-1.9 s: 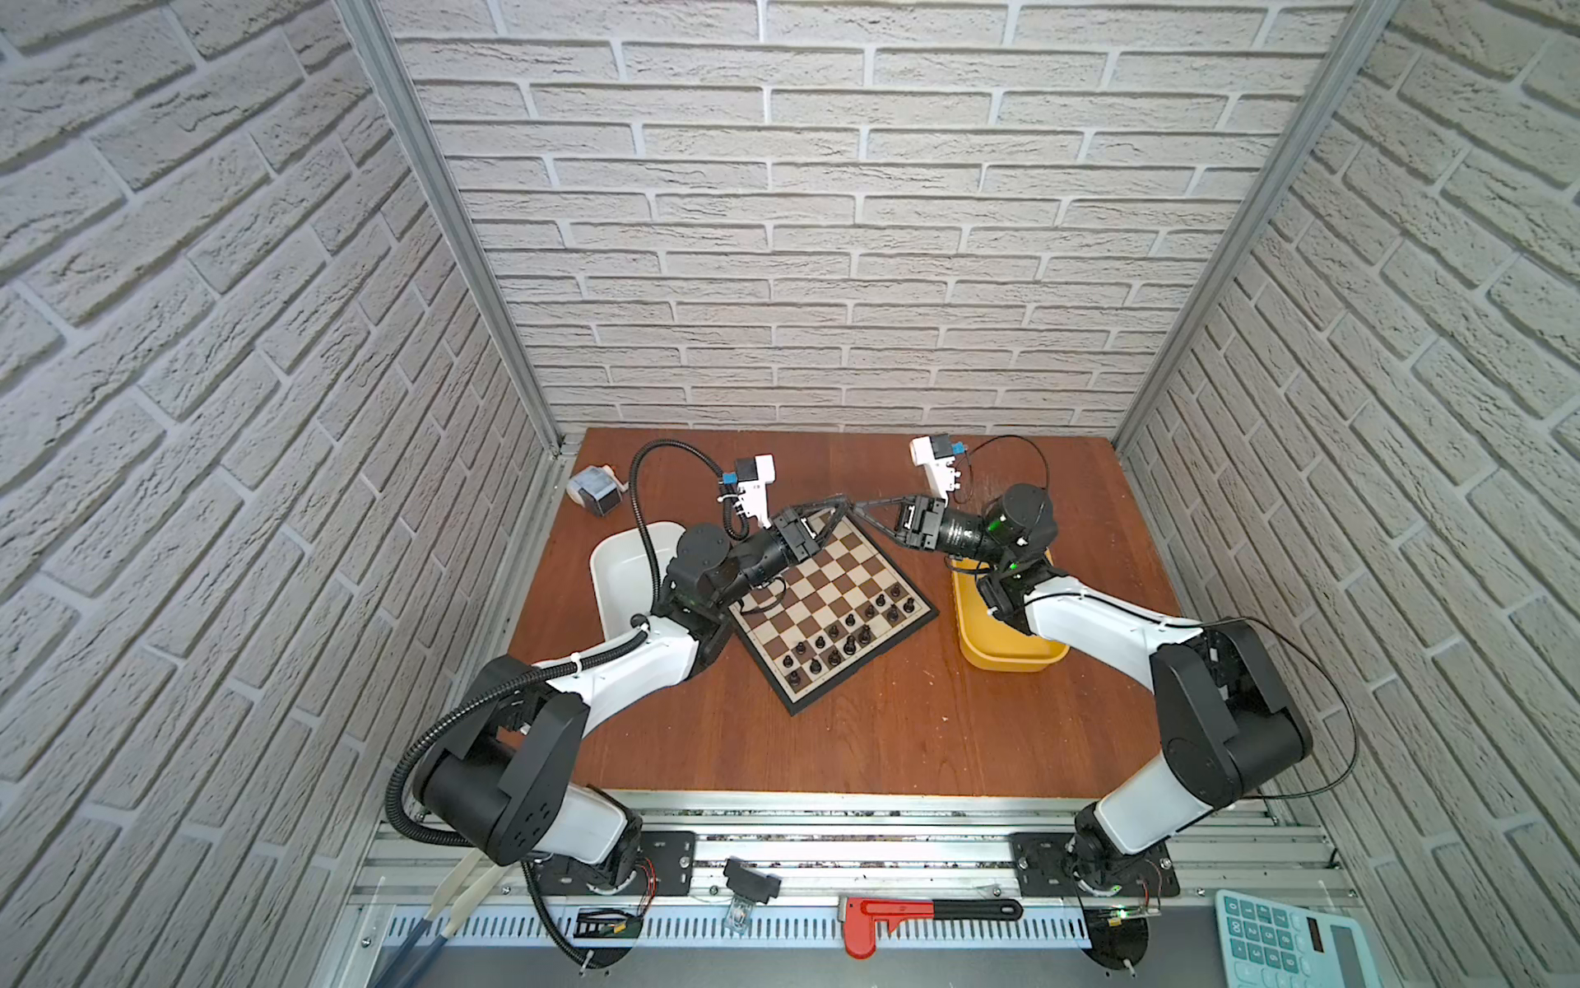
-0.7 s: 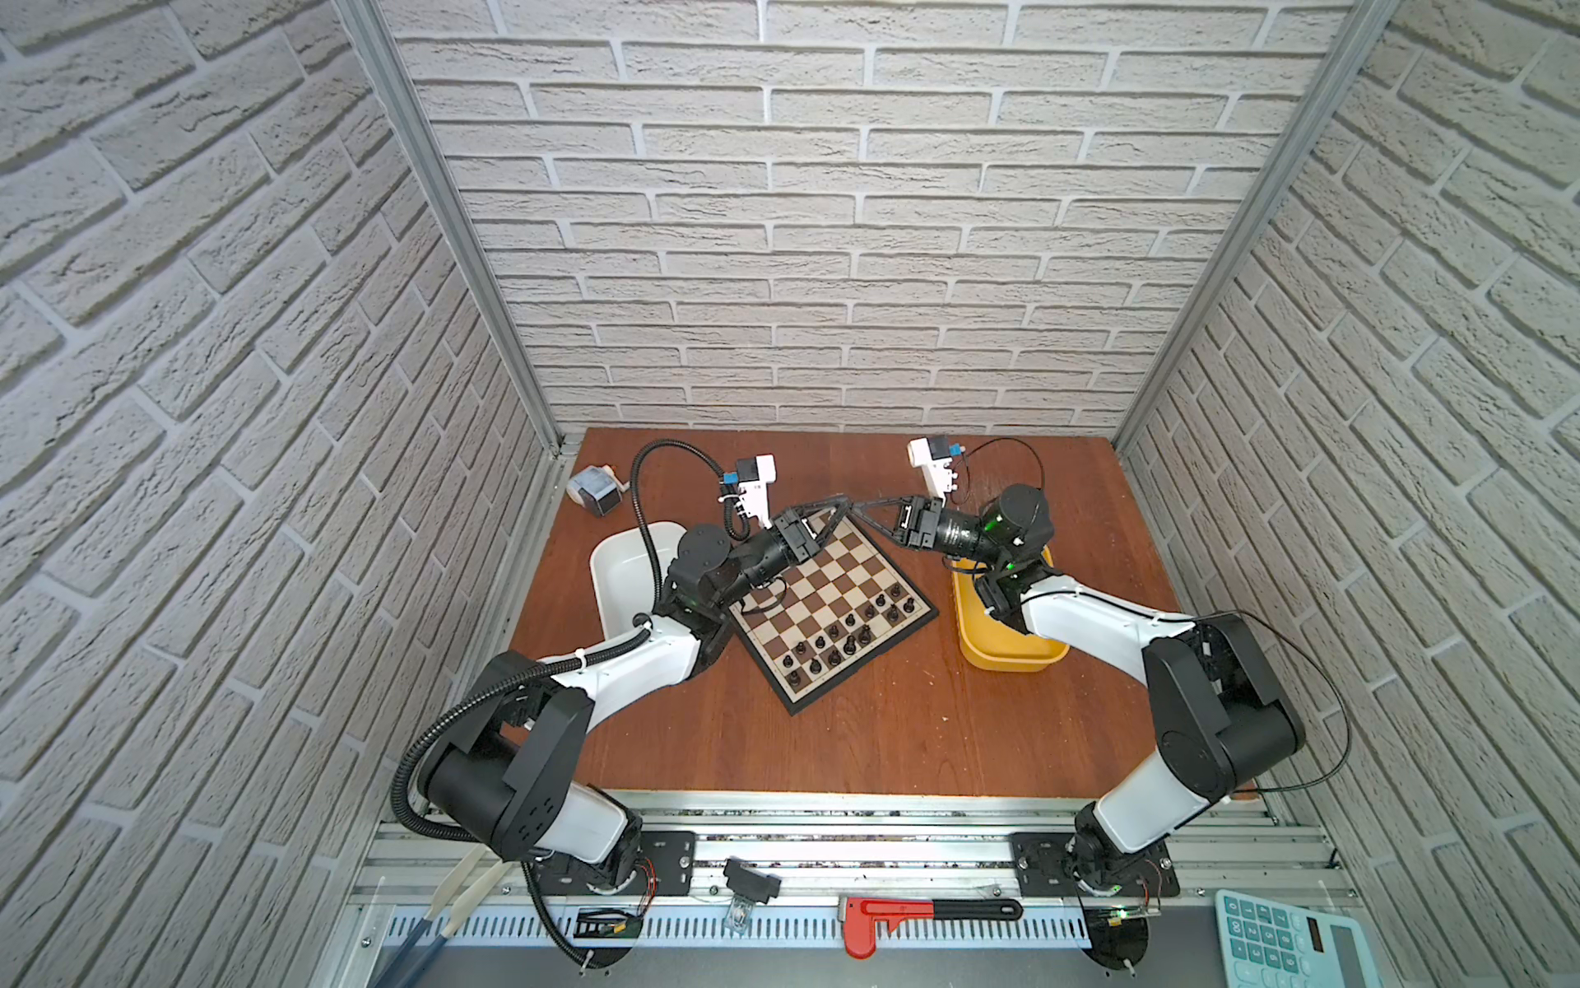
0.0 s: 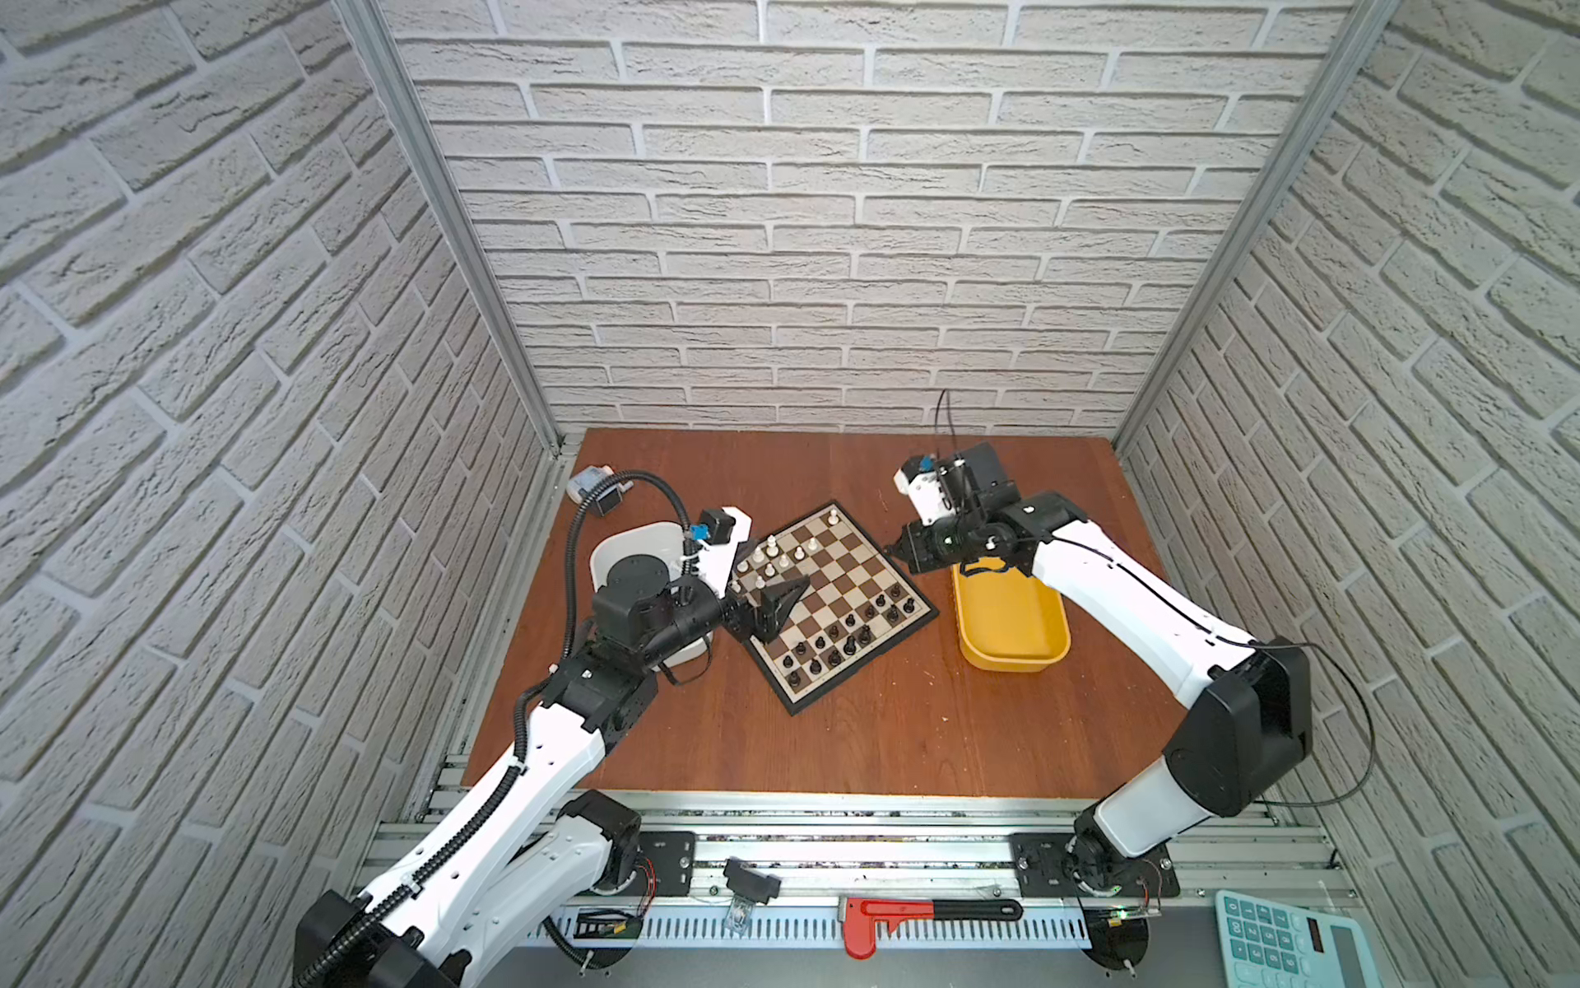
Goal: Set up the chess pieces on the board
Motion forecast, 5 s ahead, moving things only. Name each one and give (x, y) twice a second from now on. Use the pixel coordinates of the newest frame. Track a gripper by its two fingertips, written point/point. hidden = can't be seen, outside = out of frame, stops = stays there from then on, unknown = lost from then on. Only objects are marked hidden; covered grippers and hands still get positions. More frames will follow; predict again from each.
dark chess pawn: (891, 553) (881, 608) stops
robot's left gripper: (760, 545)/(806, 577) (771, 580)/(811, 622) (774, 583)/(813, 626) (771, 581)/(811, 624) (766, 577)/(808, 618) (664, 580)/(703, 568) (657, 557)/(673, 544) (660, 569)/(675, 555) (665, 569)/(677, 557) stops
robot's right gripper: (894, 545)/(898, 544) (885, 617)/(889, 615) (880, 614)/(883, 612) (880, 622)/(883, 619) (871, 616)/(881, 609) (852, 547)/(873, 535) (818, 561)/(841, 545) stops

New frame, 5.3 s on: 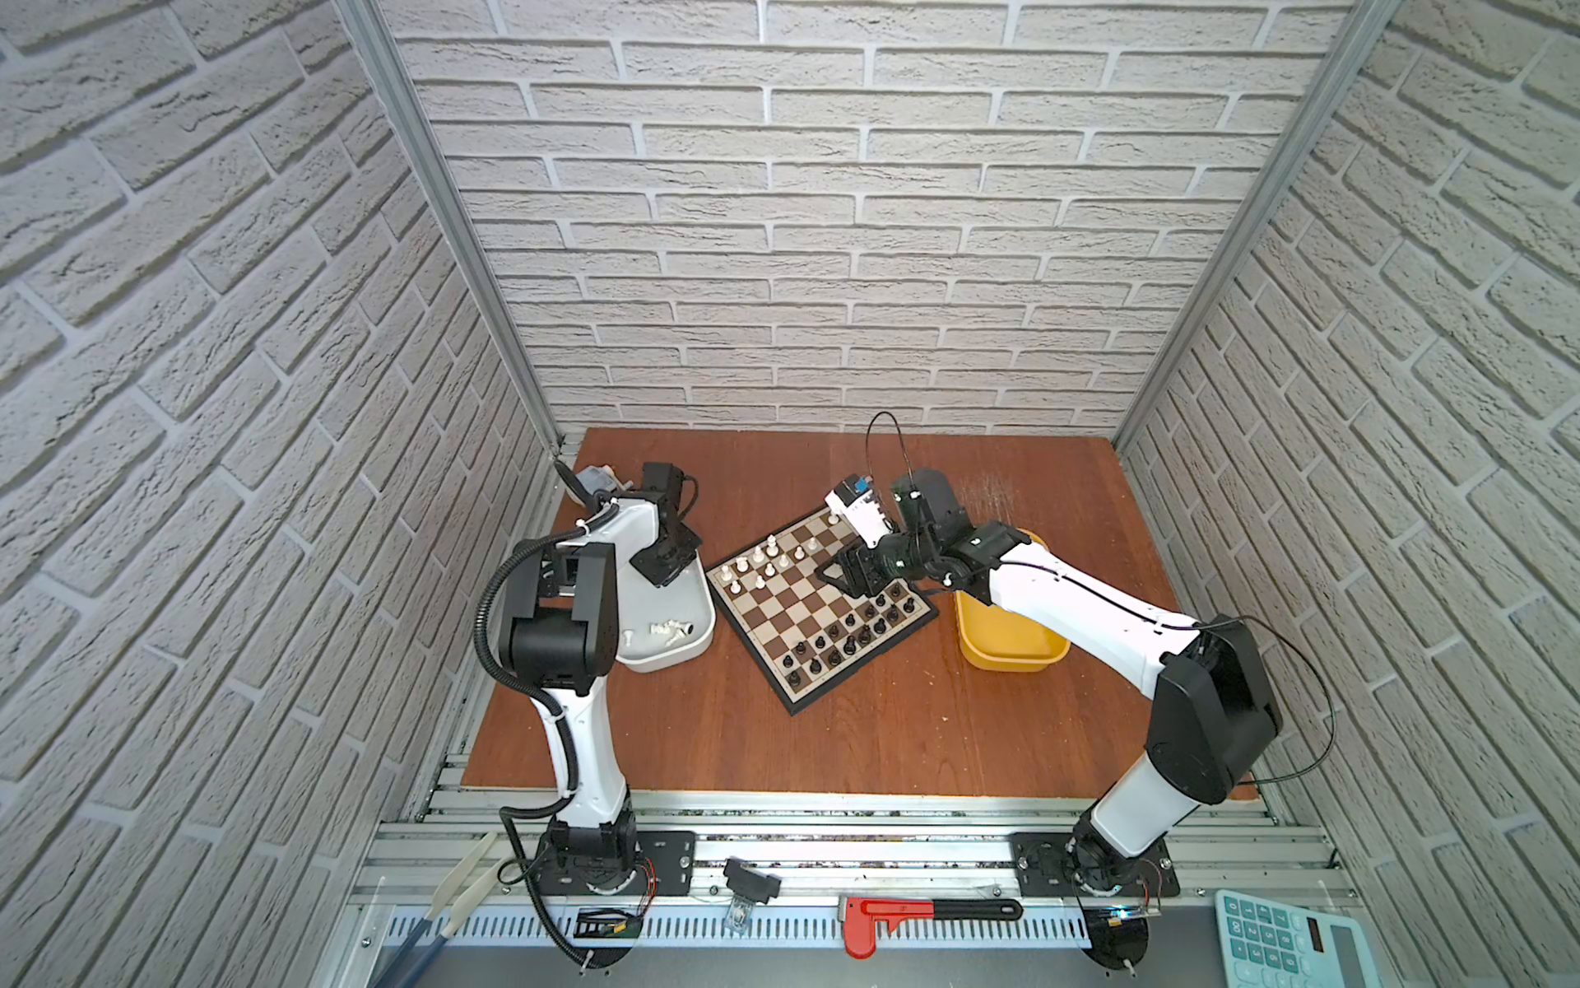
robot's left gripper: (677, 572)/(681, 566) (665, 576)/(669, 570) (697, 557)/(701, 550) (712, 555)/(715, 549) (715, 554)/(718, 547) (717, 555)/(720, 549) (718, 552)/(721, 546) (713, 555)/(736, 525) (709, 539)/(761, 541) (723, 562)/(771, 578) (720, 560)/(768, 576)
robot's right gripper: (817, 569)/(838, 553) (798, 557)/(816, 543) (740, 555)/(752, 550) (725, 547)/(734, 546) (722, 551)/(728, 551) (721, 548)/(724, 548) (722, 546)/(723, 546) (739, 548)/(740, 549) (842, 502)/(844, 501) (850, 509)/(853, 508) (844, 515)/(847, 514)

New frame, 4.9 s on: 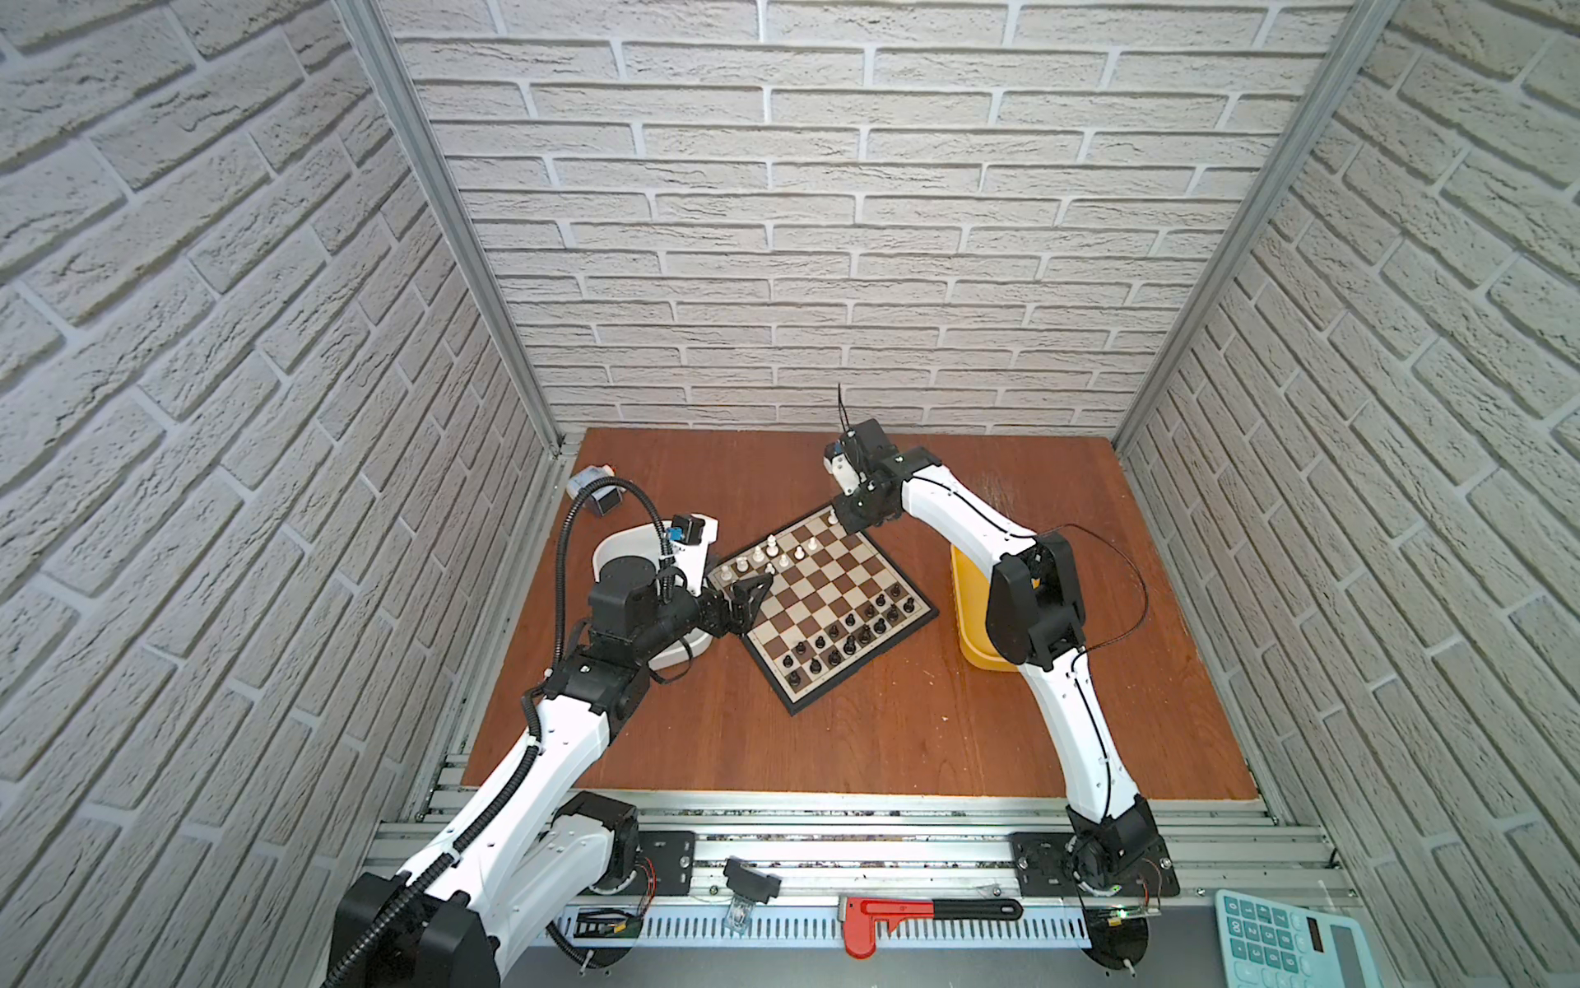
chessboard: (820, 600) (820, 600) (820, 600) (820, 600) (820, 600) (820, 600) (820, 600) (824, 601) (833, 602) (858, 612) (879, 622)
dark chess pawn: (869, 610) (869, 610) (869, 610) (869, 610) (869, 610) (869, 610) (869, 610) (872, 613) (879, 620) (895, 639) (912, 651)
robot's left gripper: (720, 561)/(769, 578) (717, 557)/(765, 573) (716, 558)/(764, 573) (716, 557)/(764, 571) (687, 562)/(739, 561) (680, 622)/(717, 610) (736, 673)/(748, 670) (741, 666)/(748, 664) (744, 662)/(755, 661) (762, 674)/(773, 675) (788, 694)/(798, 695)
robot's right gripper: (846, 515)/(848, 514) (843, 524)/(845, 523) (842, 525)/(845, 523) (841, 527)/(847, 524) (841, 514)/(861, 506) (871, 486)/(911, 477) (908, 530)/(922, 530) (907, 556)/(916, 555) (922, 591)/(930, 589) (953, 635)/(960, 634) (960, 641)/(969, 641)

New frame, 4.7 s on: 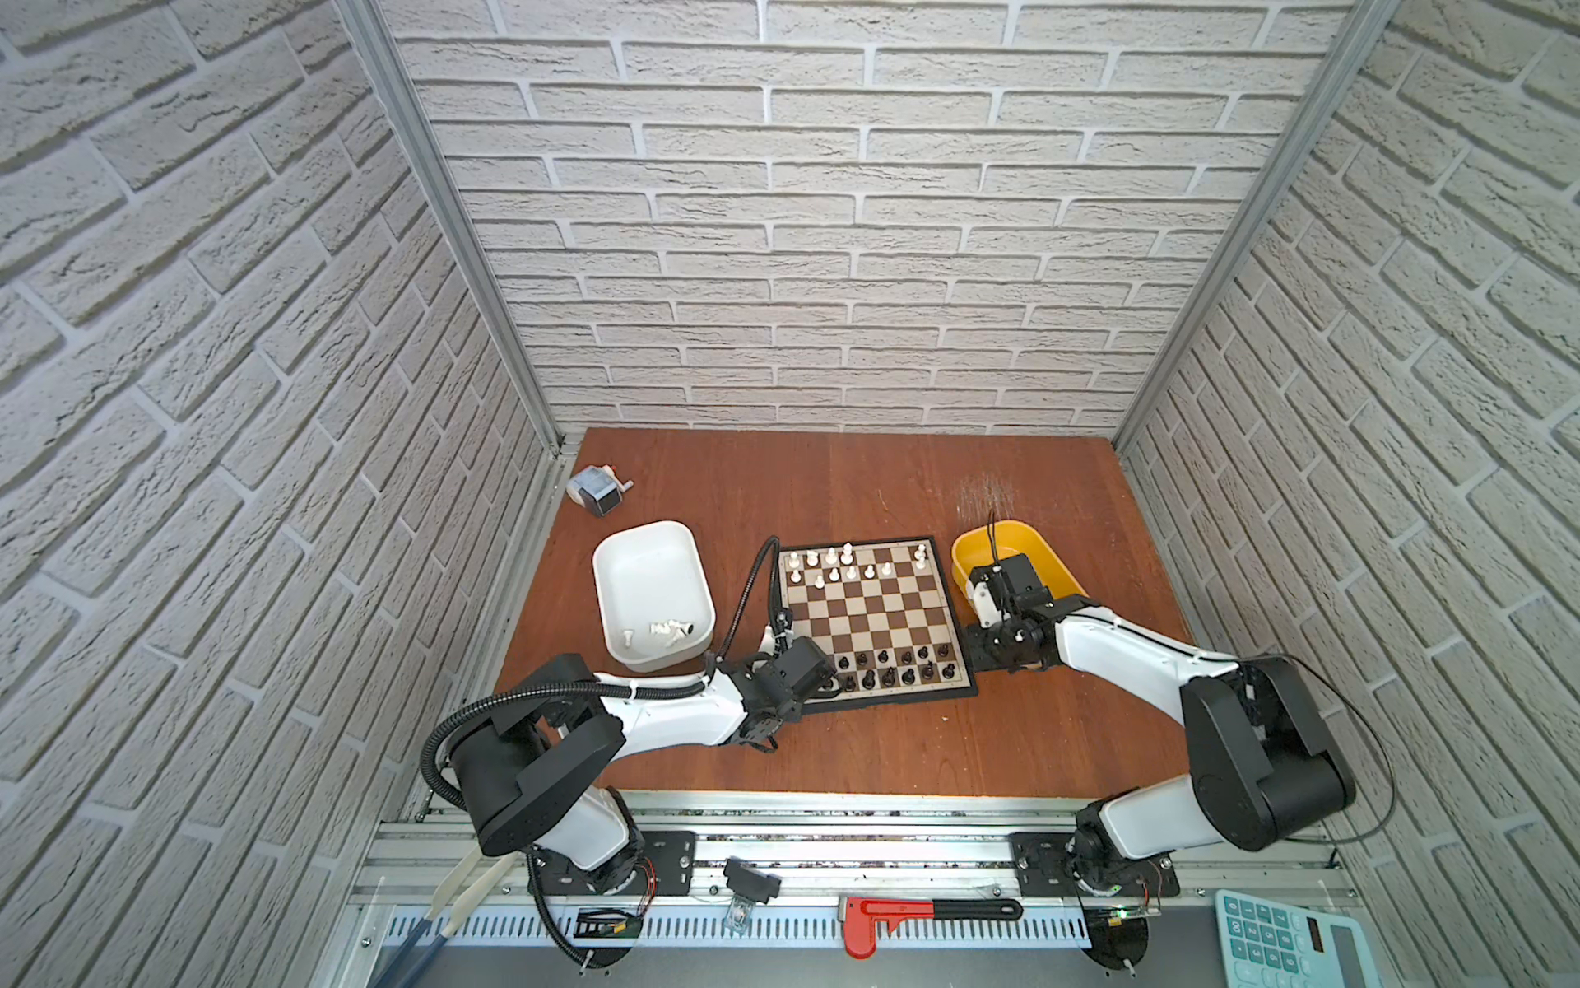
white tray: (652, 595) (652, 595) (652, 595) (652, 595) (652, 595) (652, 595) (652, 595) (652, 595) (654, 595) (680, 609) (693, 612)
robot's left gripper: (771, 682)/(781, 684) (759, 656)/(768, 655) (818, 622)/(818, 622) (835, 602)/(835, 602) (837, 598)/(837, 598) (833, 591)/(833, 591) (828, 584)/(828, 584) (776, 555)/(805, 550) (655, 611)/(683, 599) (710, 638)/(736, 629) (736, 600)/(760, 587)
robot's right gripper: (965, 650)/(973, 650) (961, 611)/(971, 611) (930, 552)/(940, 551) (922, 551)/(932, 550) (923, 552)/(931, 550) (923, 552)/(931, 551) (923, 552)/(931, 551) (900, 541)/(943, 536) (892, 510)/(926, 508) (889, 514)/(920, 513) (885, 521)/(915, 519)

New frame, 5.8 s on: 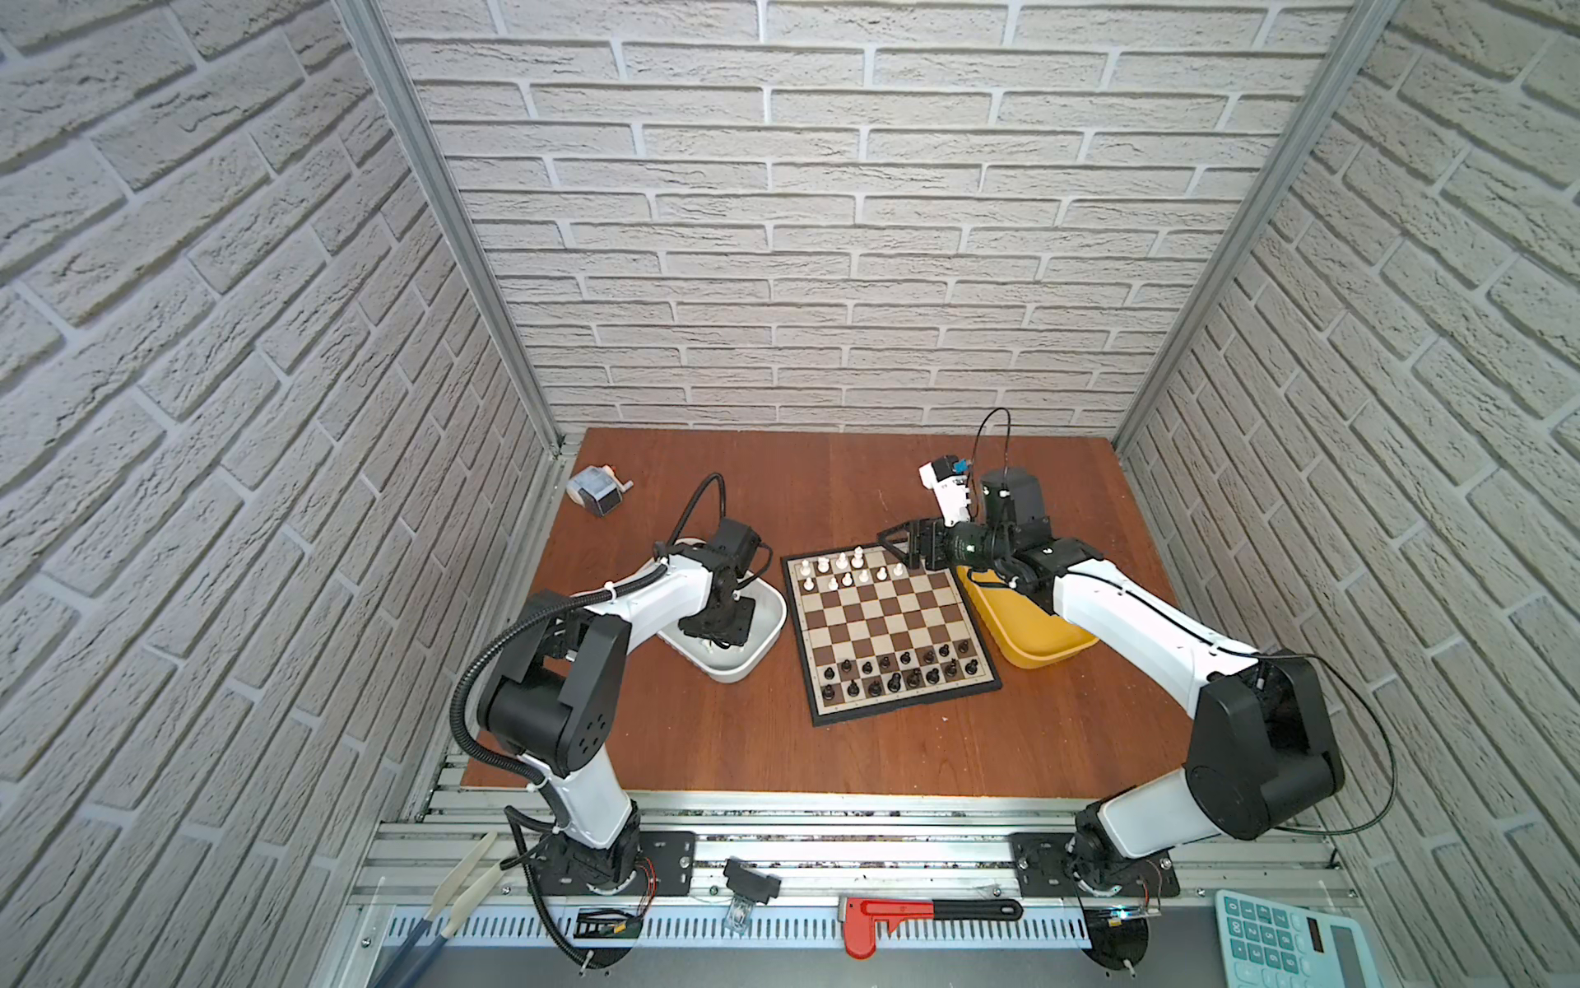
robot's left gripper: (711, 631)/(738, 634) (732, 624)/(750, 627) (716, 609)/(744, 609) (743, 607)/(769, 606) (730, 598)/(756, 608) (729, 595)/(749, 613) (738, 596)/(752, 611) (744, 592)/(765, 612) (743, 611)/(758, 629) (752, 621)/(763, 635) (741, 631)/(744, 634)

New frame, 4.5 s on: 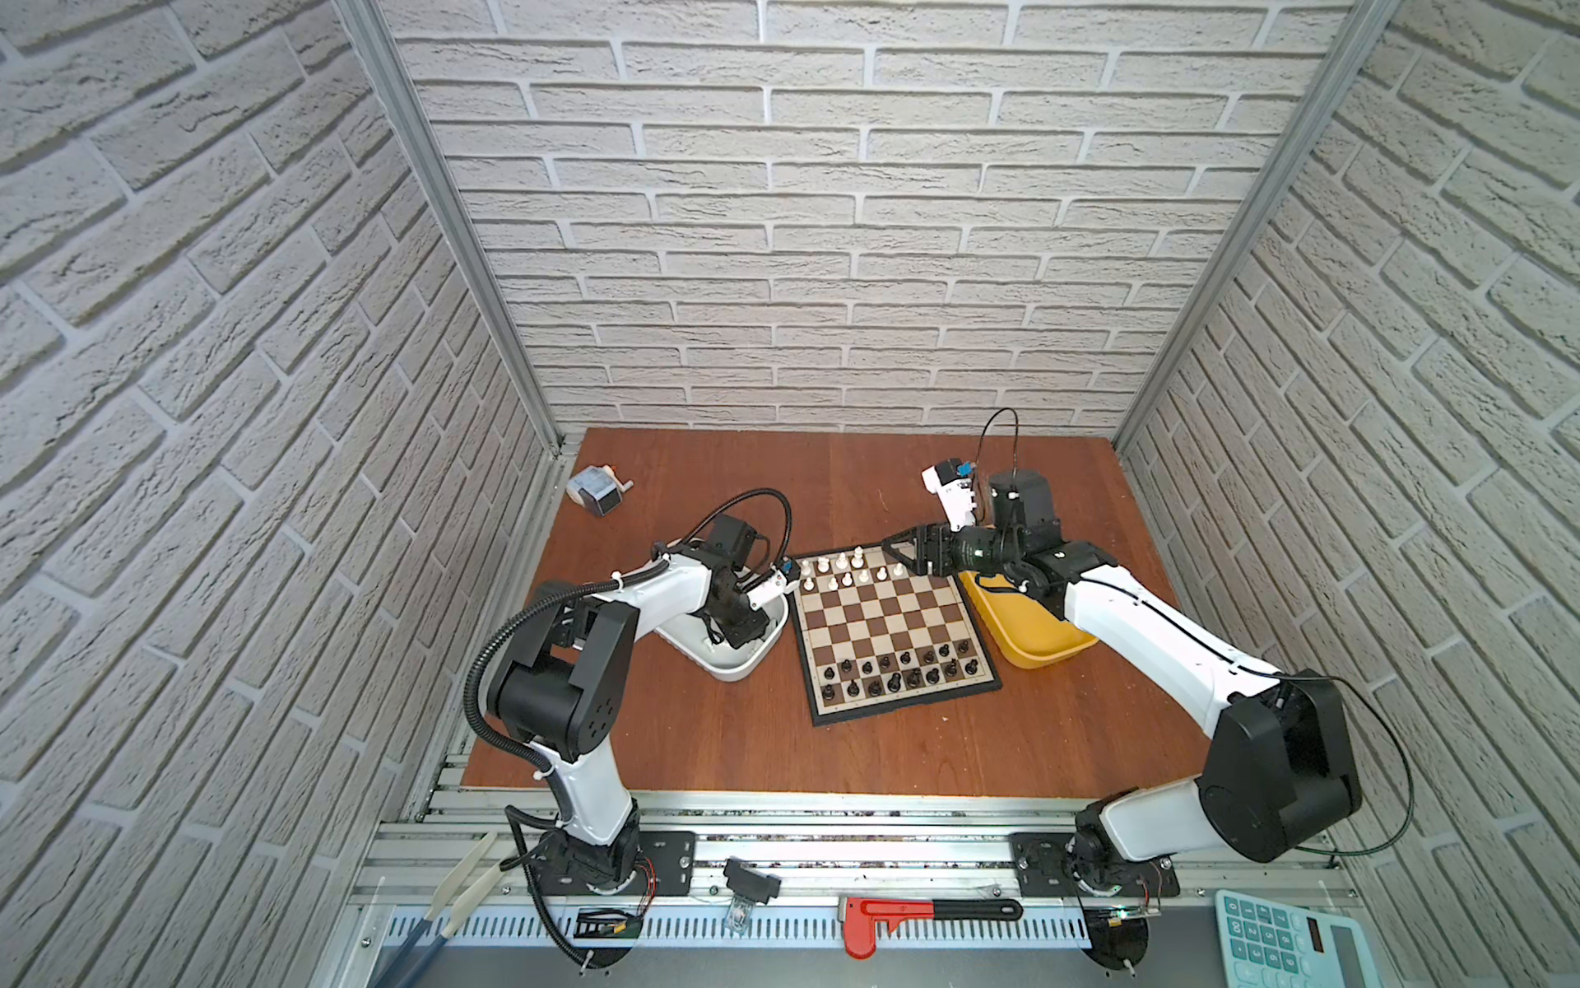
robot's left gripper: (752, 621)/(763, 635) (741, 631)/(744, 634) (761, 610)/(764, 614) (789, 614)/(792, 618) (794, 612)/(796, 616) (795, 611)/(798, 615) (796, 612)/(798, 616) (795, 613)/(797, 617) (794, 611)/(798, 619) (738, 536)/(790, 567) (808, 519)/(833, 534)
robot's right gripper: (882, 541)/(906, 536) (874, 535)/(899, 529) (807, 548)/(834, 534) (791, 586)/(817, 572) (791, 594)/(810, 583) (791, 600)/(804, 593) (793, 602)/(801, 598) (793, 602)/(803, 598) (796, 602)/(802, 600) (831, 544)/(835, 544) (856, 513)/(856, 515)

